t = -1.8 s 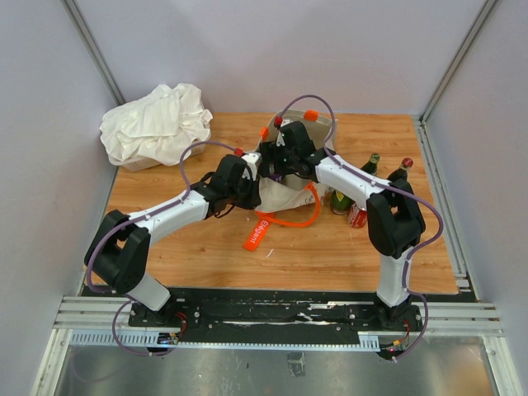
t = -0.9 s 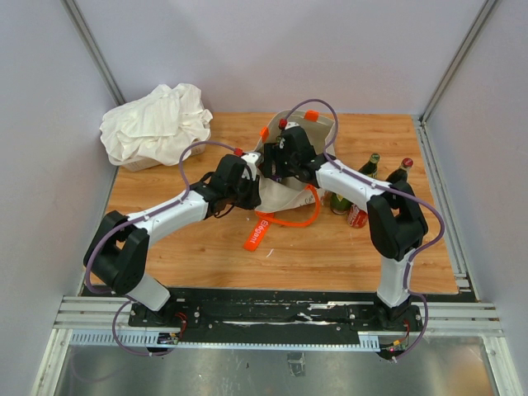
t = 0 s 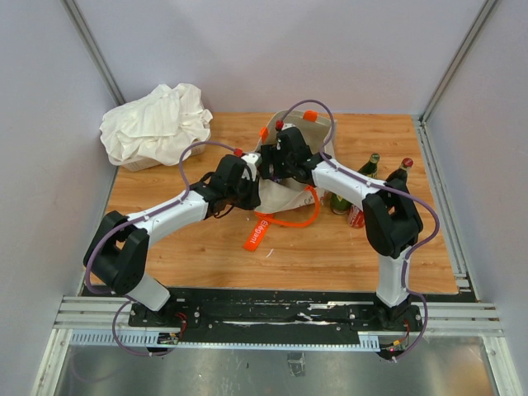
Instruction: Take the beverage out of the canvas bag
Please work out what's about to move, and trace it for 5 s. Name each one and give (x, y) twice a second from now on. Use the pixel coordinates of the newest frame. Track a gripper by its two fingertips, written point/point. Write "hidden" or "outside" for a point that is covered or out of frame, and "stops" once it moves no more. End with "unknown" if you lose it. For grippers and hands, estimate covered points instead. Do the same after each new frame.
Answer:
purple Fanta can: (277, 174) (279, 176) (285, 173) (301, 167) (315, 185) (333, 223) stops
robot's right gripper: (262, 174)/(283, 172) (264, 175)/(280, 172) (274, 175)/(291, 169) (282, 163)/(300, 157) (326, 175)/(347, 169) (329, 221)/(348, 219) (328, 218)/(346, 218) (326, 204)/(353, 204) (313, 161)/(327, 158) (281, 147)/(300, 141) (273, 146)/(290, 140)

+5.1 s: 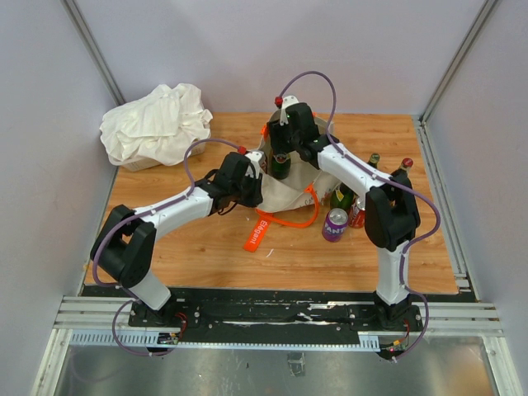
green glass bottle: (281, 158) (282, 158) (303, 157) (342, 155) (383, 207) (366, 226) (358, 231) stops
robot's right gripper: (273, 144)/(289, 139) (278, 143)/(284, 141) (278, 141)/(285, 138) (327, 121)/(336, 117) (384, 186)/(395, 185) (369, 215)/(378, 215) (358, 213)/(367, 213) (352, 204)/(381, 205) (317, 147)/(337, 142) (273, 164)/(294, 156) (258, 161)/(280, 152)

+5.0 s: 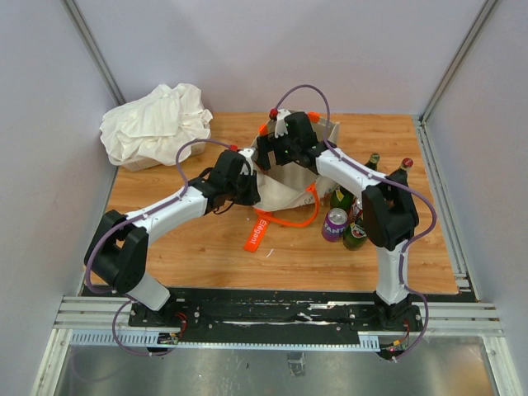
canvas bag with orange handles: (295, 161) (293, 160) (287, 158) (285, 157) (284, 157) (285, 156) (282, 152) (282, 149) stops
red cola can: (262, 163) hidden hidden hidden hidden (264, 164) (281, 169) (290, 188) (295, 221) (298, 222) (299, 223)
robot's left gripper: (256, 198)/(260, 198) (255, 198)/(259, 199) (255, 198)/(258, 199) (256, 197)/(259, 197) (257, 197)/(260, 198) (258, 196)/(261, 197) (251, 189)/(254, 189) (253, 184)/(256, 184) (254, 184)/(257, 184) (250, 184)/(261, 185) (244, 181)/(265, 183)
robot's right gripper: (257, 163)/(279, 154) (253, 165)/(273, 156) (246, 167)/(266, 157) (241, 166)/(258, 157) (241, 167)/(255, 159) (253, 165)/(268, 155) (271, 153)/(288, 142) (286, 213)/(300, 200) (287, 225)/(301, 214) (288, 225)/(305, 213) (286, 221)/(308, 204)

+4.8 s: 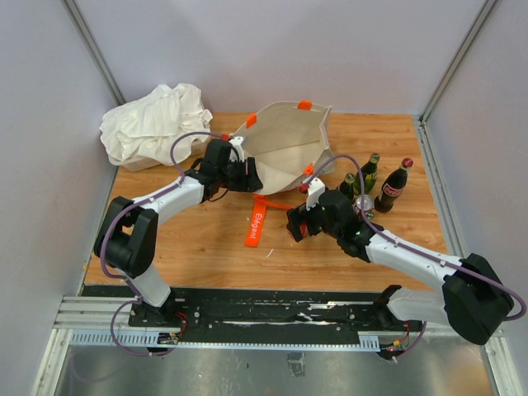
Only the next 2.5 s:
robot's left gripper: (249, 184)/(262, 185) (242, 179)/(265, 182) (234, 172)/(258, 175) (208, 164)/(237, 167) (185, 173)/(216, 173) (168, 173)/(197, 170)
robot's right gripper: (287, 225)/(310, 210) (280, 215)/(303, 196) (314, 170)/(347, 157) (418, 158)/(453, 171) (437, 170)/(468, 190) (434, 173)/(464, 193)

